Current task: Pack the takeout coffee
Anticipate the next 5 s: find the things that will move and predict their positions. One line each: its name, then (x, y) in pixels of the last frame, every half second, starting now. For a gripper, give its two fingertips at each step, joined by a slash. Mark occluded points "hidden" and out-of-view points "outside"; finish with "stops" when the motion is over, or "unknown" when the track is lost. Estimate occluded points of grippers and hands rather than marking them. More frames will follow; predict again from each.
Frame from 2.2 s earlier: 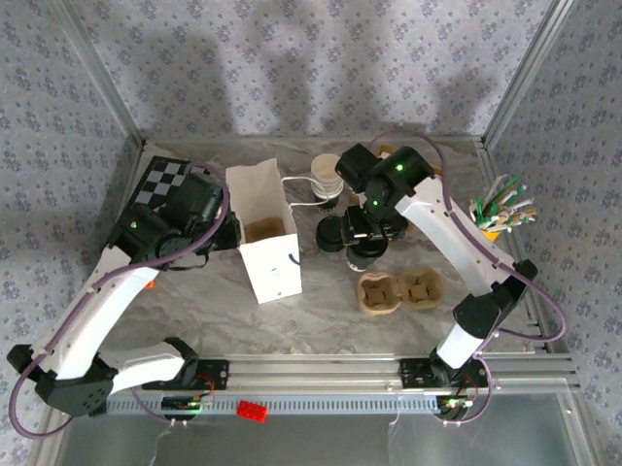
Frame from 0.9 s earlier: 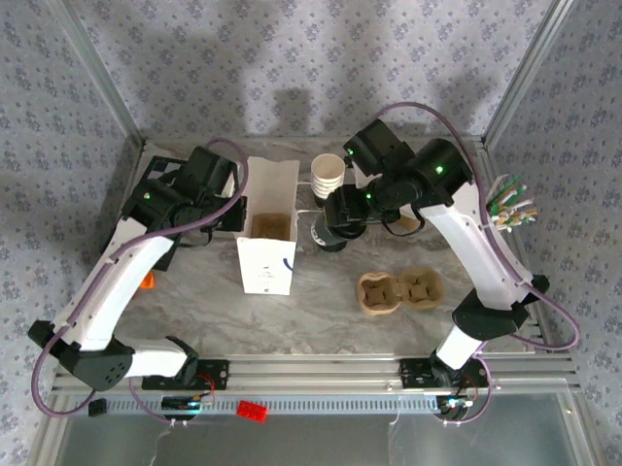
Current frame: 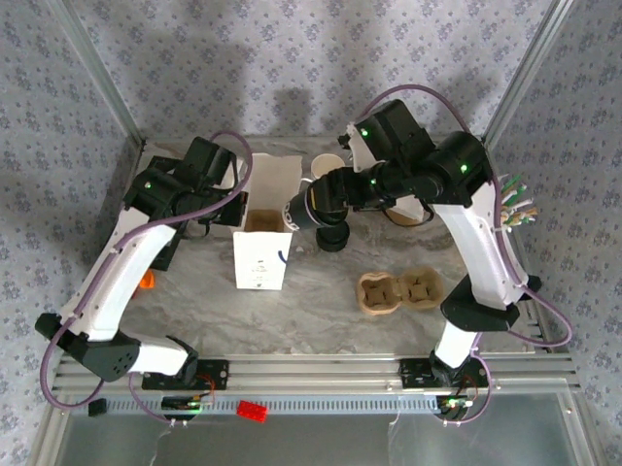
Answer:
white paper bag: (266, 221) (275, 225) (285, 230) (286, 231) (294, 233) (294, 233) (294, 233) (294, 235) stops
black lidded coffee cup: (313, 209) (303, 208) (296, 212) (293, 219) (295, 224) (296, 232) hidden hidden hidden hidden hidden
robot's left gripper: (235, 210)/(235, 210) (246, 214)/(246, 214) (253, 216)/(253, 216) (266, 216)/(267, 216) (266, 221)/(266, 221) (268, 218)/(268, 218) (265, 220)/(270, 218) (269, 222)/(272, 221) (268, 221)/(272, 220) (265, 222)/(269, 220) (262, 224)/(266, 222)
robot's right gripper: (318, 201)/(343, 201) (308, 198)/(333, 201) (298, 201)/(323, 205) (289, 207)/(315, 209) (284, 217)/(310, 218) (286, 234)/(311, 232) (288, 242)/(313, 239) (288, 242)/(312, 239) (288, 247)/(312, 243) (288, 250)/(311, 245) (288, 252)/(311, 247)

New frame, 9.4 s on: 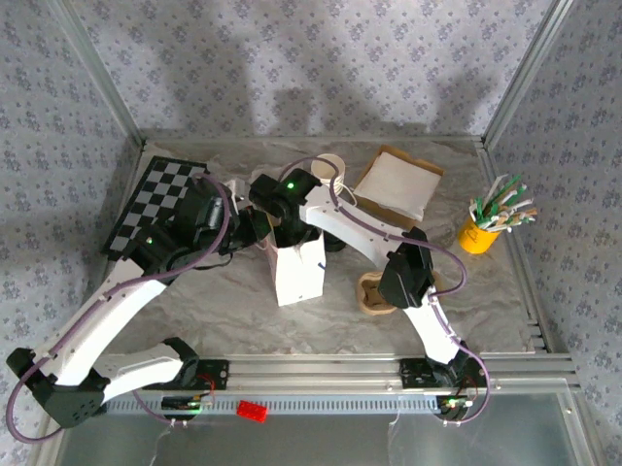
robot's right gripper: (283, 260)/(306, 256) (283, 262)/(306, 257) (283, 263)/(306, 259) (284, 263)/(306, 259) (284, 263)/(307, 259) (285, 264)/(308, 261) (283, 262)/(309, 257) (282, 258)/(312, 253) (280, 257)/(315, 252) stops

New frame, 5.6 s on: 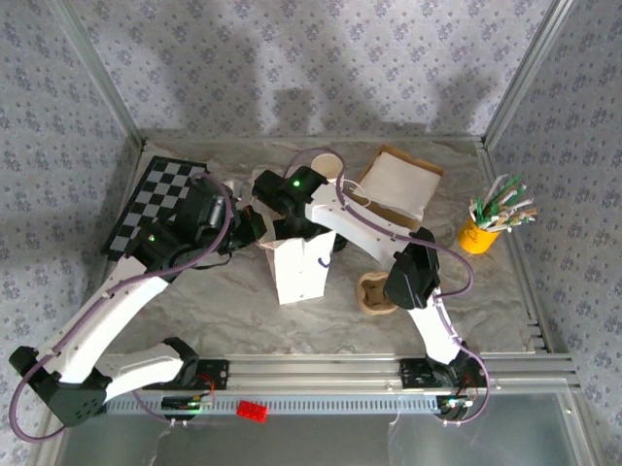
robot's right gripper: (280, 252)/(317, 247) (281, 250)/(319, 245) (283, 246)/(322, 241) (282, 247)/(320, 242) (277, 249)/(316, 244) (278, 246)/(316, 242) (276, 241)/(315, 239) (276, 237)/(314, 236) stops

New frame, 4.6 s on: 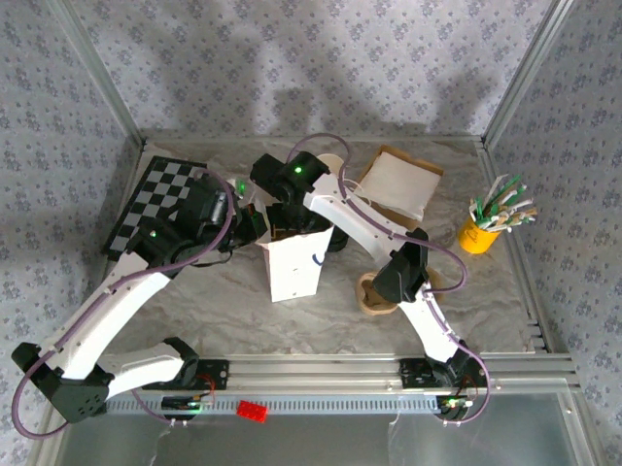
white paper bag: (292, 235) (291, 234) (290, 232) (290, 229) (288, 227) (287, 226) (287, 226) (286, 226) (284, 225) (281, 223) (280, 222)
robot's left gripper: (262, 224)/(263, 224) (262, 224)/(262, 224) (261, 225)/(261, 225) (260, 225)/(261, 225) (259, 224)/(259, 224) (258, 222)/(258, 222) (257, 218)/(257, 218) (255, 218)/(255, 218) (255, 217)/(255, 217) (250, 216)/(250, 216) (242, 211)/(258, 205)
robot's right gripper: (277, 235)/(315, 234) (278, 235)/(314, 235) (281, 235)/(311, 235) (282, 235)/(312, 235) (282, 233)/(315, 232) (280, 232)/(311, 231) (280, 229)/(311, 228) (277, 225)/(309, 224) (276, 220)/(308, 219) (276, 206)/(308, 206) (296, 198)/(329, 196)

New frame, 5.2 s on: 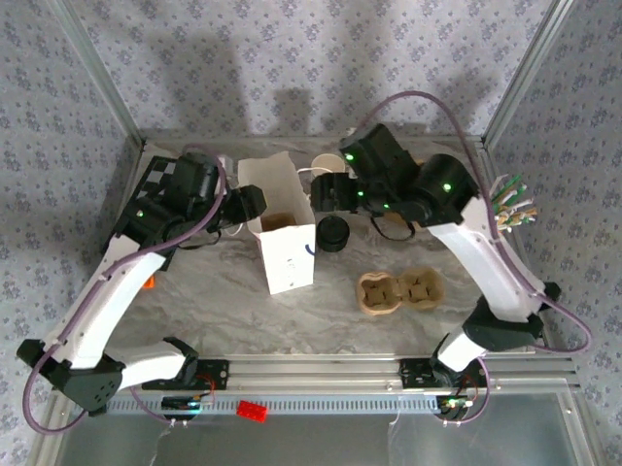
white wrapped straw: (489, 202) hidden hidden (489, 202) (488, 201) (491, 186) (487, 146) (431, 133) (327, 164) (301, 187) hidden
brown wrapped stirrer: (492, 212) hidden hidden (492, 212) (492, 211) (485, 202) (466, 183) (440, 199) (429, 204) hidden hidden
robot's left gripper: (238, 208)/(259, 201) (225, 199)/(253, 193) (232, 188)/(260, 187) (232, 179)/(261, 180) (231, 176)/(261, 178) (232, 177)/(262, 178) (218, 178)/(249, 178) (200, 185)/(231, 183) (187, 193)/(219, 188) (183, 198)/(216, 191) (195, 196)/(227, 190)
robot's right gripper: (319, 193)/(353, 193) (439, 191)/(469, 205) (486, 209)/(506, 223) (502, 194)/(518, 205) (509, 192)/(513, 195) (513, 177)/(514, 177) (523, 149)/(523, 150) (483, 143)/(483, 143) (361, 163)/(361, 163) (312, 174)/(318, 173) (347, 172)/(374, 172)

